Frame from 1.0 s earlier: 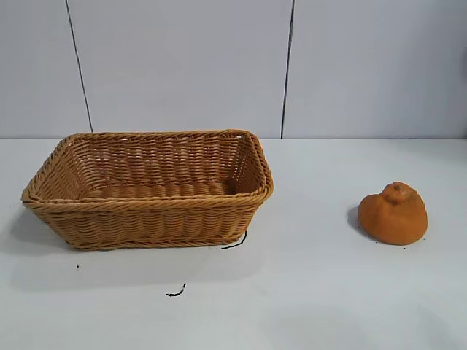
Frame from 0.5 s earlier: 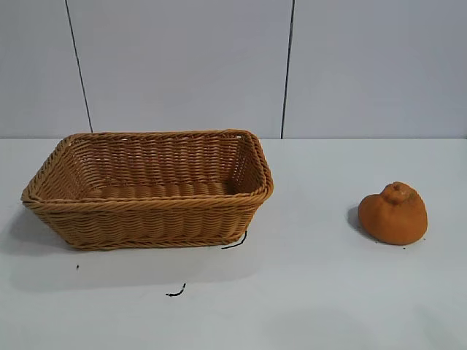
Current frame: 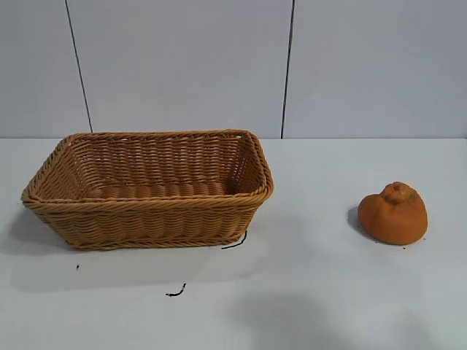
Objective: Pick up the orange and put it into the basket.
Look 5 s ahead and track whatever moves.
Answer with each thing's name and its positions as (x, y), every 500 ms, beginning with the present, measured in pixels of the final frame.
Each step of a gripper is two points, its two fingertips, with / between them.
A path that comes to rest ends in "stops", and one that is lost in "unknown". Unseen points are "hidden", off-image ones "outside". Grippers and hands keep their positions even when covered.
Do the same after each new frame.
orange: (393, 215) (393, 215) (393, 214) (392, 211) (394, 185) (400, 99) (346, 53) (228, 66) (178, 162) (176, 189) (177, 192)
black robot gripper: outside outside (383, 151)/(449, 150) (386, 184)/(427, 178) (393, 186)/(415, 177) (401, 101)/(425, 91) (346, 55)/(369, 46) (229, 69)/(251, 59) (178, 164)/(196, 156) (145, 135)/(202, 129) (252, 82)/(309, 74)

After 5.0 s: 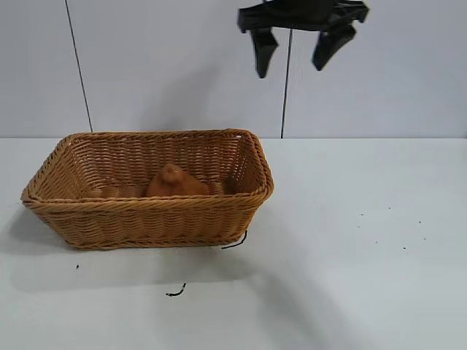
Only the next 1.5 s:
black robot gripper: (262, 78)/(319, 70) (399, 82)/(461, 81) (425, 133)/(466, 133) outside

